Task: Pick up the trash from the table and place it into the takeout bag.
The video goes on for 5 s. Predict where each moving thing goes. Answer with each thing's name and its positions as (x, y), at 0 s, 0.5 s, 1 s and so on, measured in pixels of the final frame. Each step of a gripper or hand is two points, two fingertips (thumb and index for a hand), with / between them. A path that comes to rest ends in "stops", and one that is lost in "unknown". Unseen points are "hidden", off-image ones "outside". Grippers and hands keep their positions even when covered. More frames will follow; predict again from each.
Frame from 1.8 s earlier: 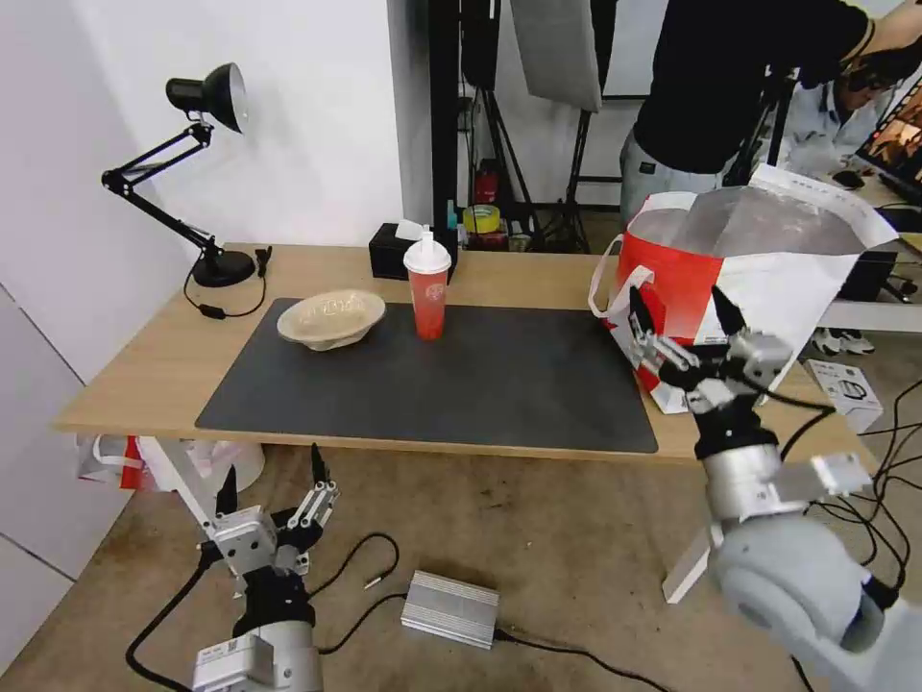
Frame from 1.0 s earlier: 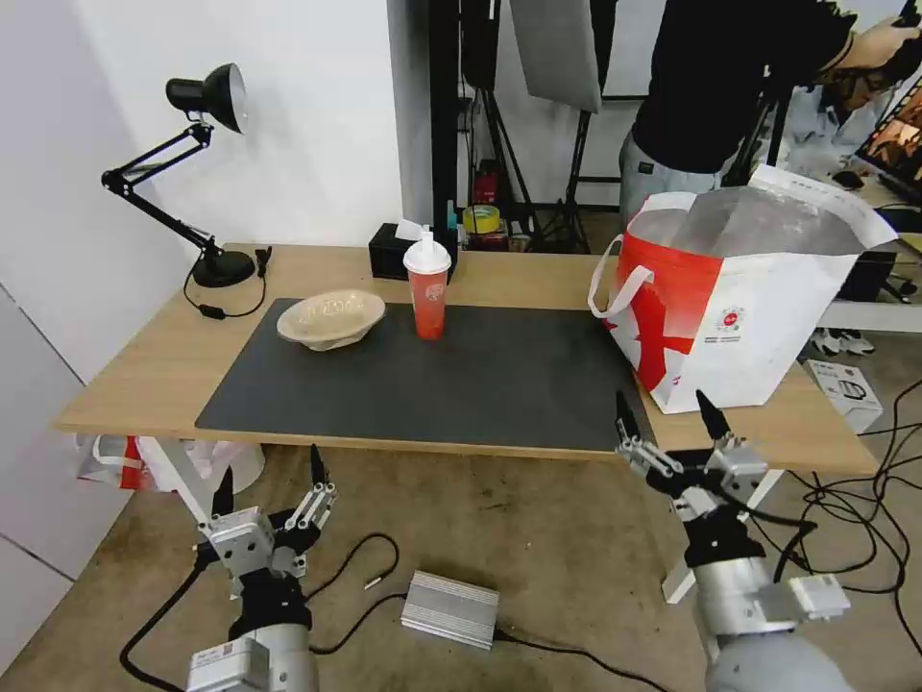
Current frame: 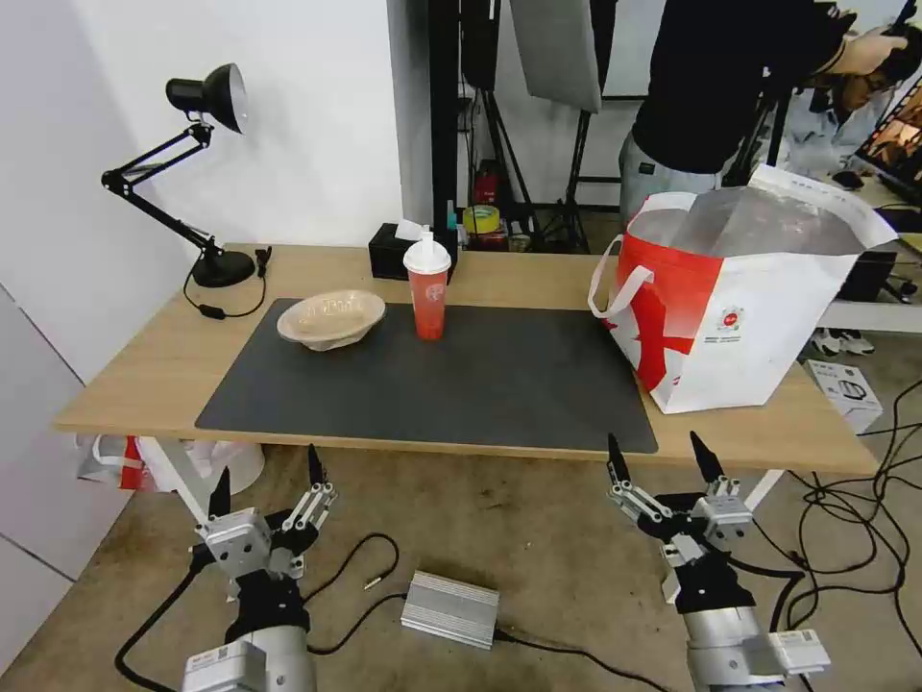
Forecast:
person's right hand: (889, 33)/(908, 43) (885, 36)/(903, 46) (882, 38)/(901, 48) (881, 39)/(898, 50) (880, 38)/(899, 48) (886, 28)/(904, 35) (899, 15)/(914, 22) outside outside outside outside
robot's right gripper: (694, 436)/(614, 439) (708, 449)/(624, 450) (710, 459)/(626, 458) (711, 467)/(627, 464) (709, 469)/(625, 466) (694, 444)/(612, 446) (643, 367)/(569, 391) (599, 341)/(532, 370) (556, 324)/(494, 352) (537, 327)/(480, 352) (538, 328)/(483, 349)

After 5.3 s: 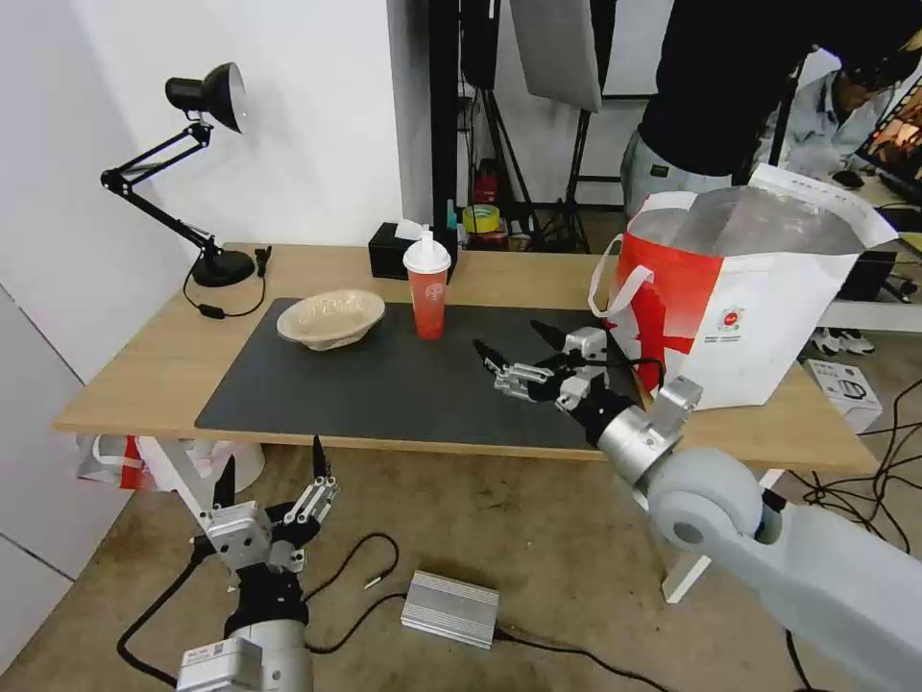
robot's right gripper: (532, 322)/(477, 342) (537, 295)/(482, 310) (537, 290)/(482, 302) (532, 299)/(481, 309) (523, 290)/(473, 301) (523, 289)/(475, 299) (518, 288)/(471, 297) (502, 284)/(455, 295) (485, 281)/(437, 293) (475, 287)/(428, 300) (466, 287)/(418, 299)

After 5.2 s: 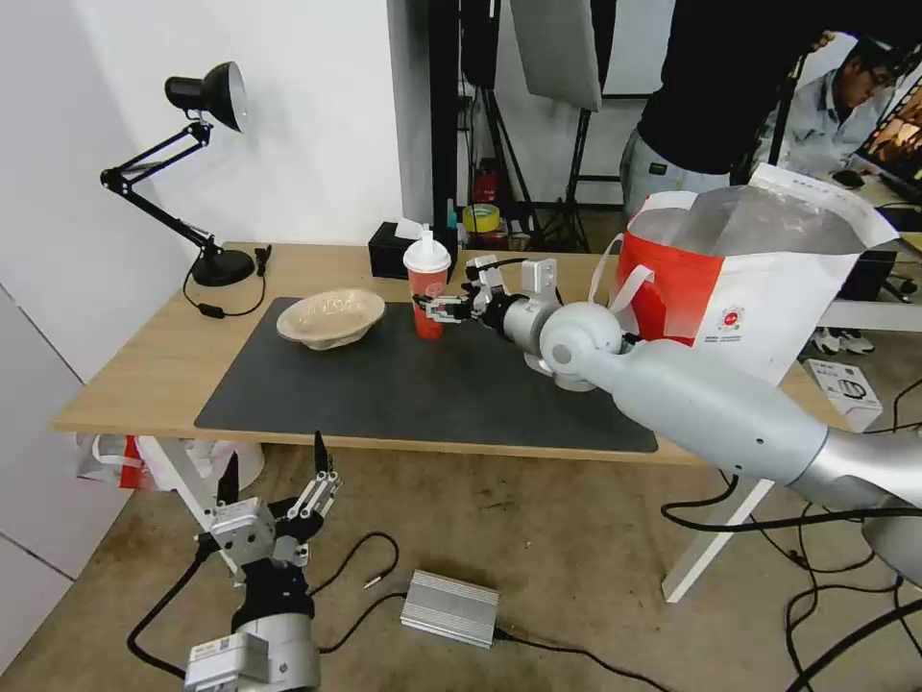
robot's left gripper: (234, 461)/(319, 436) (239, 462)/(324, 436) (239, 461)/(324, 436) (243, 459)/(326, 433) (248, 457)/(331, 432) (252, 457)/(333, 432) (253, 457)/(334, 432) stops

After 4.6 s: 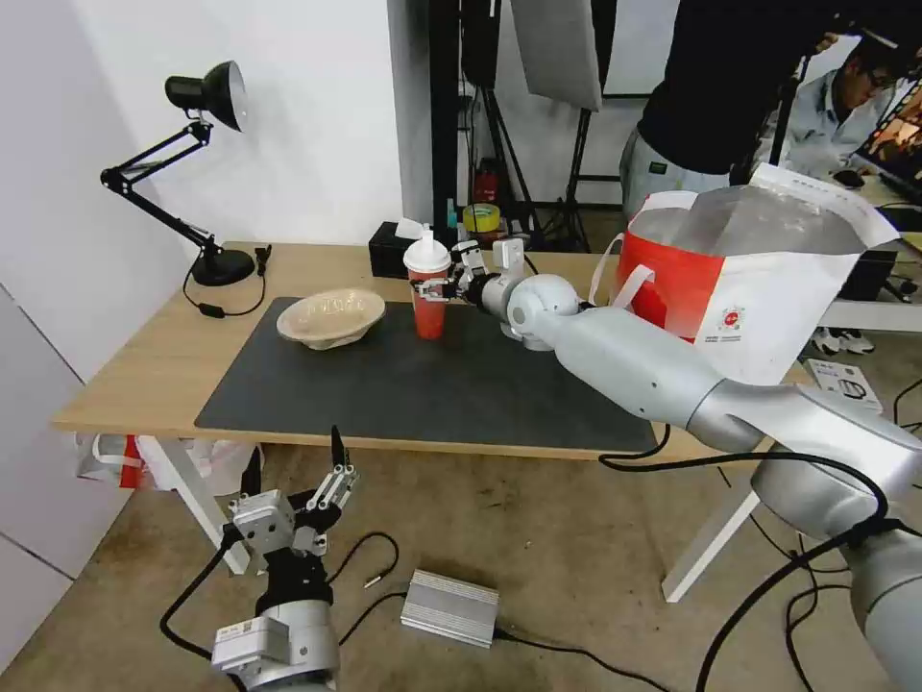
red cup with white lid: (428, 290) (428, 290) (429, 284) (434, 279) (437, 272) (440, 256) (454, 228) (494, 196) (547, 167) (599, 144) (653, 146)
robot's right gripper: (456, 274)/(413, 283) (458, 281)/(415, 290) (449, 281)/(419, 288) (436, 281)/(427, 283) (437, 274)/(436, 274) (438, 256)/(437, 256) (449, 230)/(447, 231) (498, 190)/(497, 190) (544, 169)/(543, 169) (598, 148)/(596, 148) (654, 147)/(652, 147)

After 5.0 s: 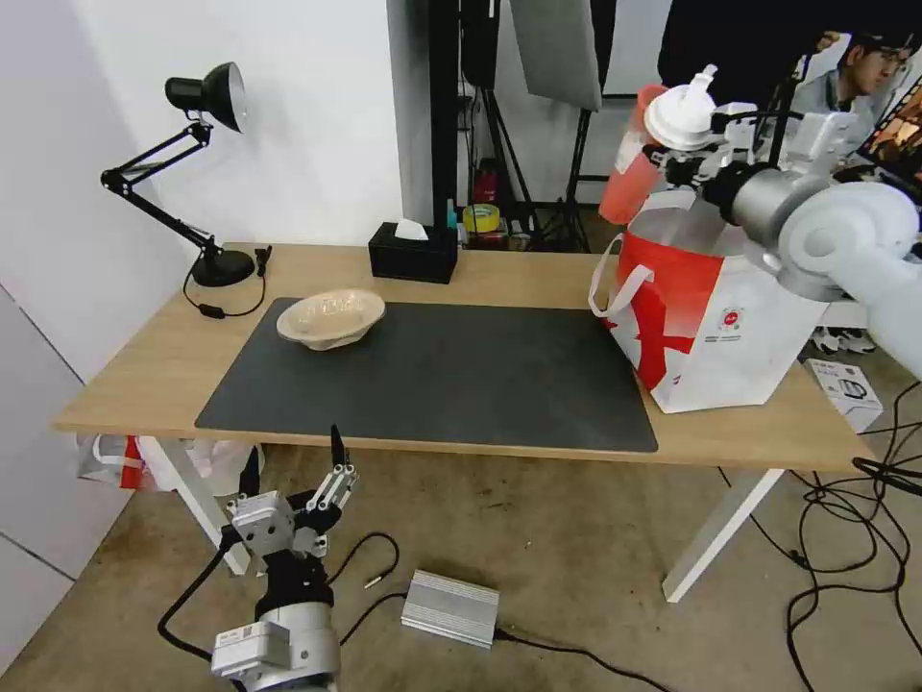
red cup with white lid: (653, 146) (703, 138) (733, 134) (745, 165) (748, 196) (734, 216) (719, 229) (710, 245) hidden hidden hidden
robot's right gripper: (654, 147)/(652, 147) (702, 139)/(700, 139) (731, 139)/(729, 139) (747, 163)/(746, 163) (748, 200)/(747, 199) (732, 213)/(730, 213) (715, 227)/(714, 227) (719, 246)/(696, 244) (736, 245)/(681, 241) (742, 236)/(681, 231) (742, 185)/(677, 181)

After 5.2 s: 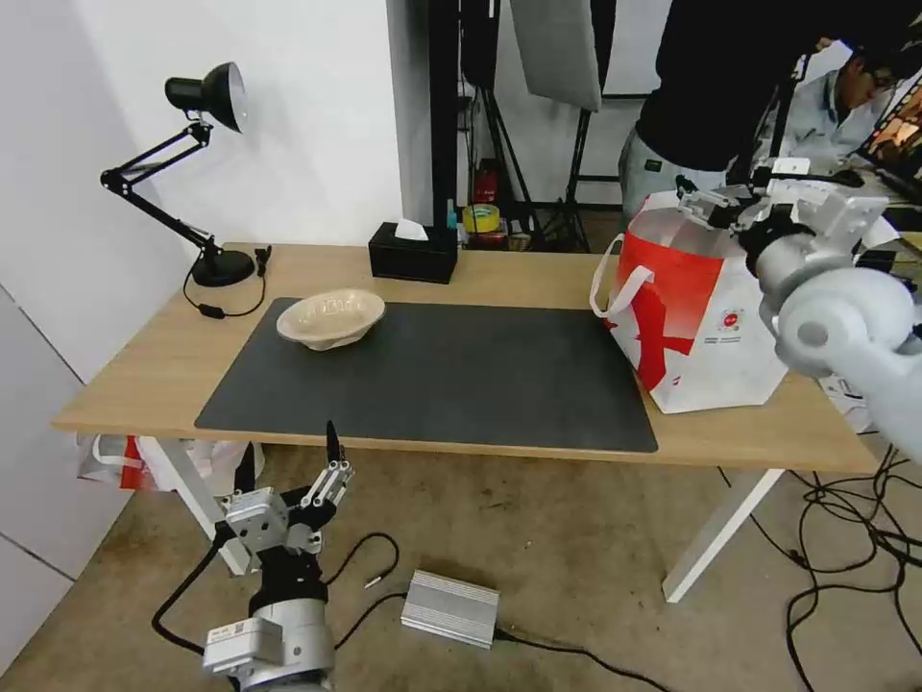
person's right hand: outside outside outside outside outside (912, 1)/(920, 17) (907, 4)/(920, 23) (900, 7)/(916, 27) (895, 9)/(912, 30) stops
robot's left gripper: (249, 451)/(331, 426) (248, 456)/(330, 430) (225, 461)/(310, 431) (220, 466)/(306, 433) (216, 467)/(302, 434) stops
robot's right gripper: (751, 179)/(681, 176) (771, 157)/(691, 151) (743, 159)/(660, 153) (730, 205)/(644, 205) (729, 252)/(641, 253) (713, 326)/(628, 324) (706, 355)/(621, 353) (697, 384)/(614, 383) (696, 415)/(611, 416) (708, 428)/(620, 427) (716, 438)/(627, 434)

